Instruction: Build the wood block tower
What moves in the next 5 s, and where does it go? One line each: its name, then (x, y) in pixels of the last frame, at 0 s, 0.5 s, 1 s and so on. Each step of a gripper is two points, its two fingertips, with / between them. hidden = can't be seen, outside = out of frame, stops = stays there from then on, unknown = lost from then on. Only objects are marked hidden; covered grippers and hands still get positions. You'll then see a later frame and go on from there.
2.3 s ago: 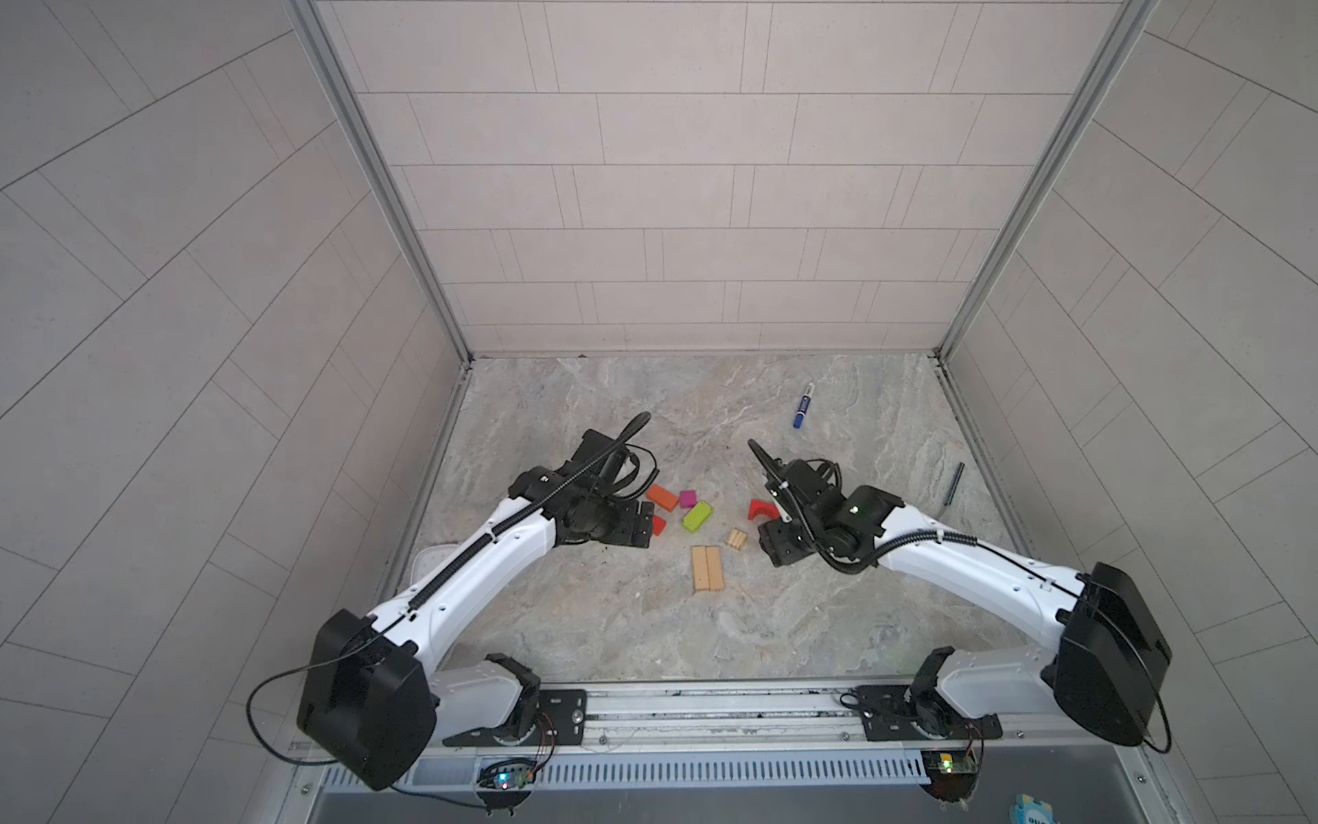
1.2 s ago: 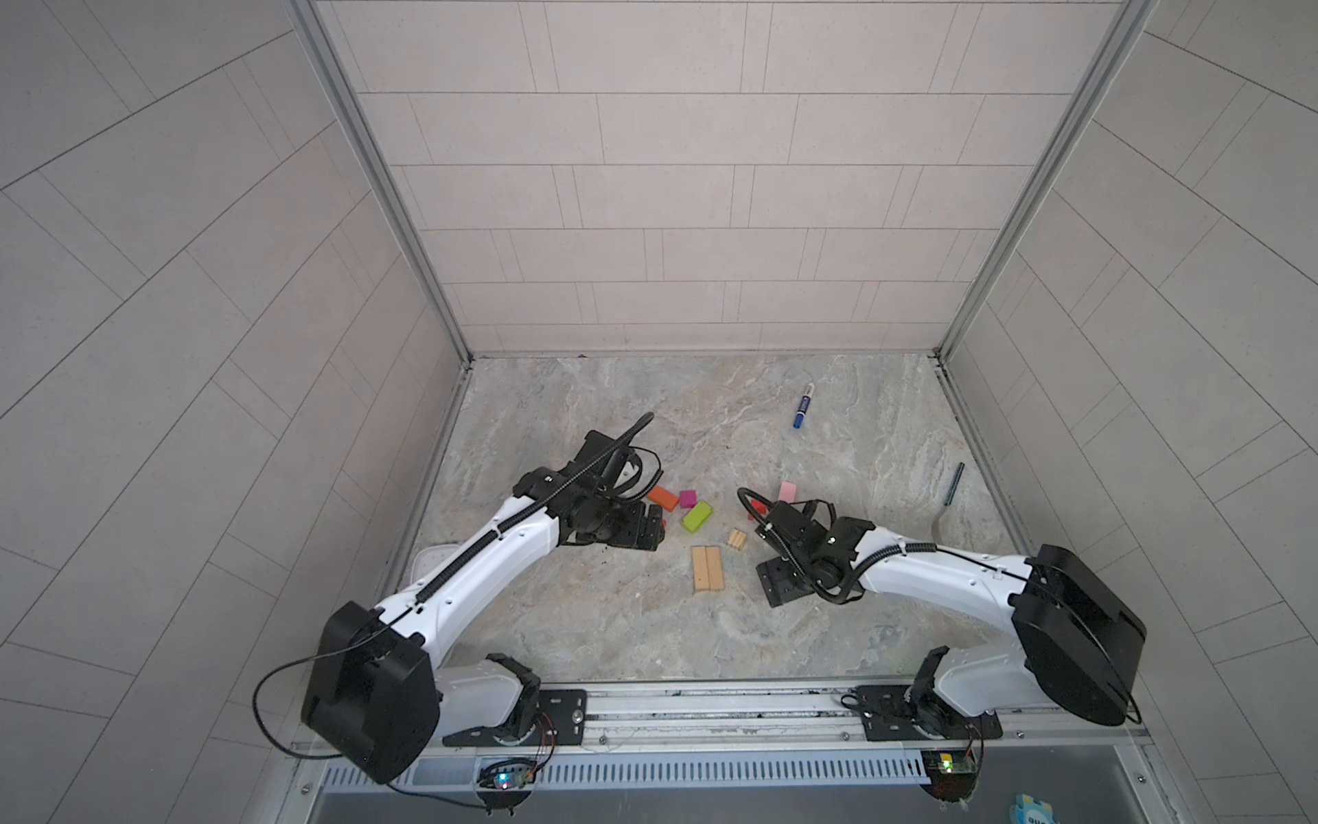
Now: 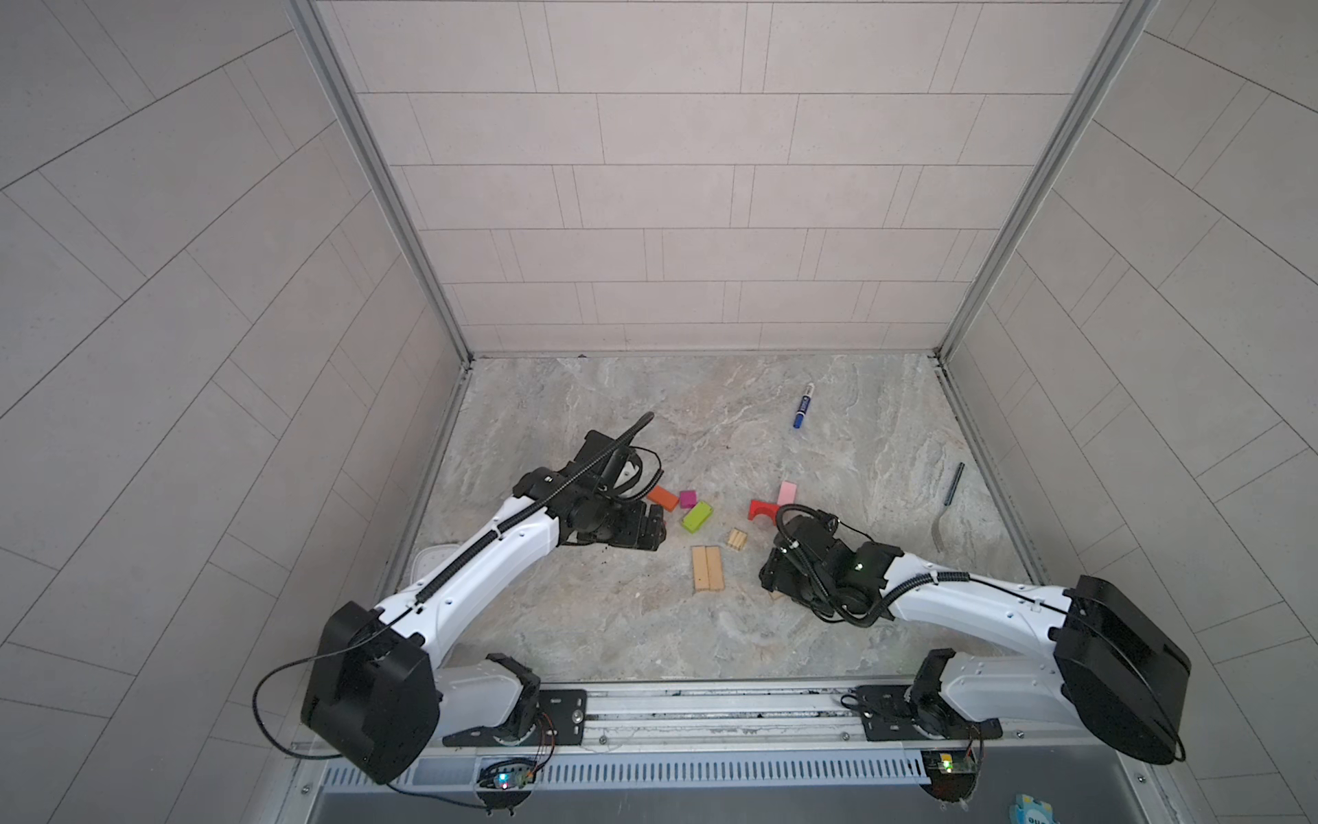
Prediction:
natural wood plank: (785, 579) (785, 579) (785, 579) hidden hidden hidden hidden hidden hidden (733, 569) (733, 569)
right gripper: (766, 575)/(793, 587) (769, 577)/(797, 583) (773, 580)/(796, 583) (772, 583)/(792, 584) (762, 587)/(782, 586) (748, 591)/(767, 589) (729, 581)/(748, 579) (724, 577)/(743, 575) stops

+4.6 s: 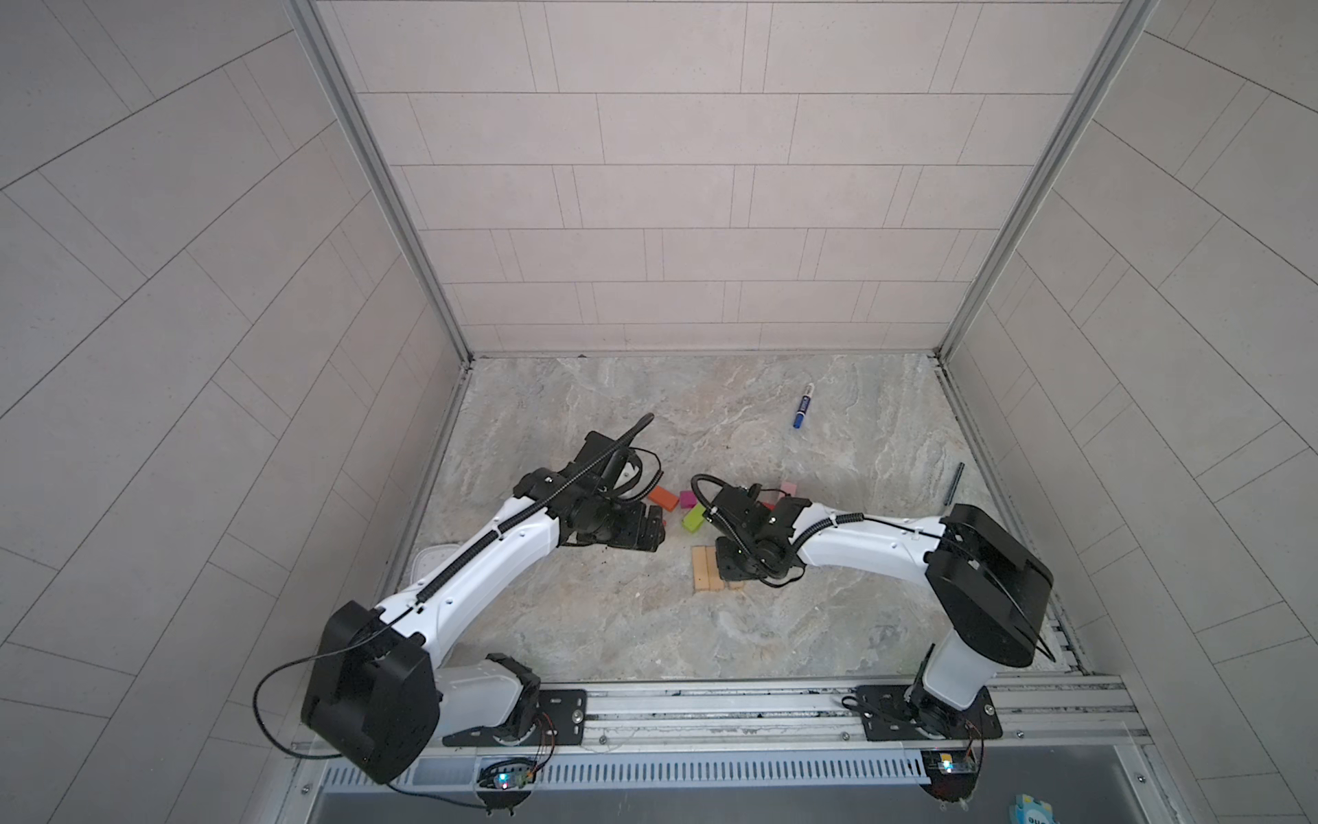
left gripper: (661, 519)/(657, 544) (661, 519)/(657, 544) (661, 522)/(657, 545) (661, 525)/(657, 546) (669, 537)/(666, 554) (676, 549)/(674, 561) (680, 555)/(678, 564) stops

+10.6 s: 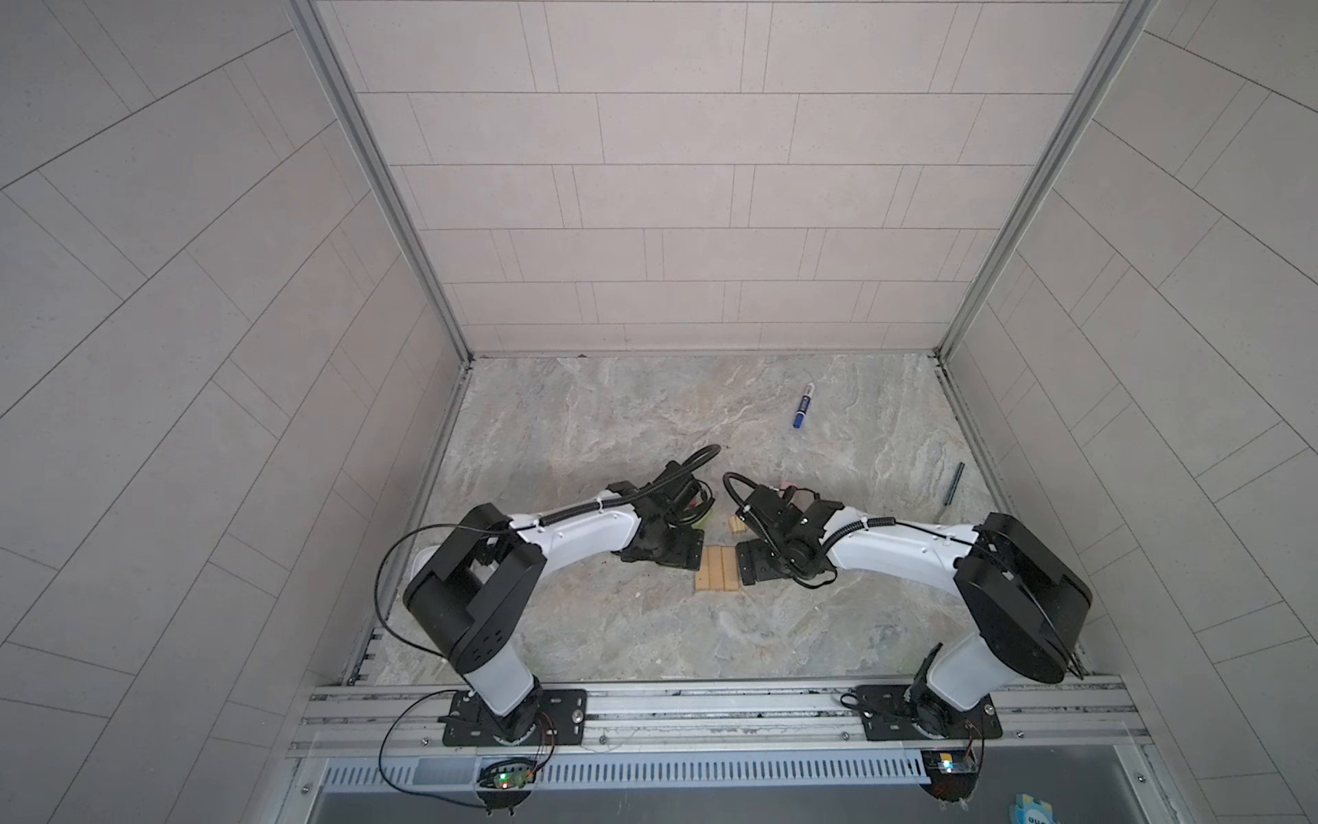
left gripper: (696, 556)/(694, 564) (690, 542)/(688, 550) (646, 529)/(644, 539) (640, 525)/(638, 536) (642, 516)/(640, 525) stops
right gripper: (741, 571)/(748, 577) (745, 562)/(752, 569) (737, 536)/(745, 547) (717, 517)/(733, 534) (695, 514)/(715, 530) (686, 514)/(705, 529) (685, 514)/(702, 528) (691, 513)/(706, 523) (702, 513)/(719, 517) (706, 530)/(715, 542) (708, 544)/(712, 561)

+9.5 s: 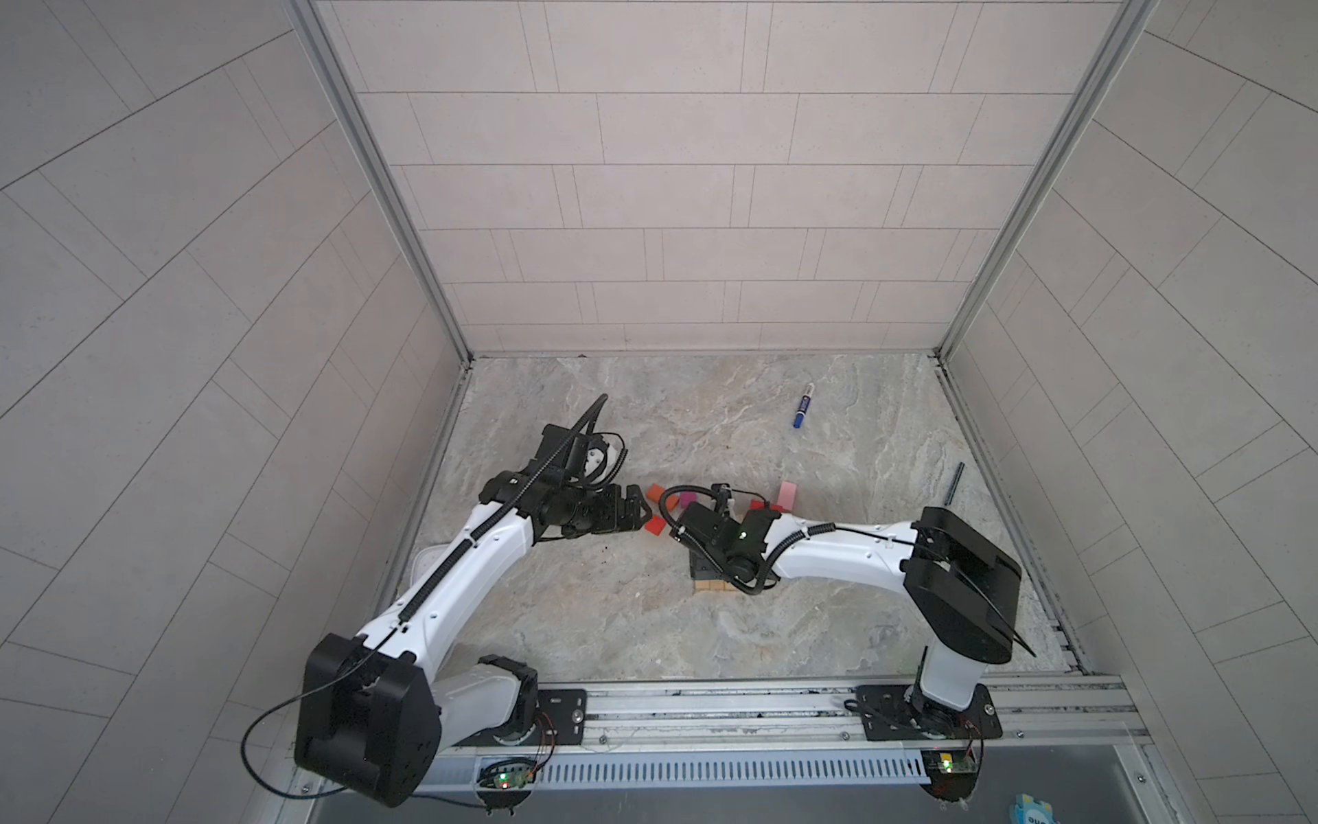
light pink block: (787, 496) (787, 496) (787, 496) (787, 496) (787, 496) (796, 503) (814, 530) hidden hidden hidden hidden
right gripper: (706, 548)/(708, 573) (708, 544)/(711, 571) (726, 515)/(732, 538) (761, 492)/(781, 502) (771, 490)/(796, 496) (783, 501)/(805, 505) (802, 527)/(823, 532) (809, 554)/(826, 564) (805, 565)/(817, 580) (792, 561)/(800, 578) (778, 554)/(783, 573)

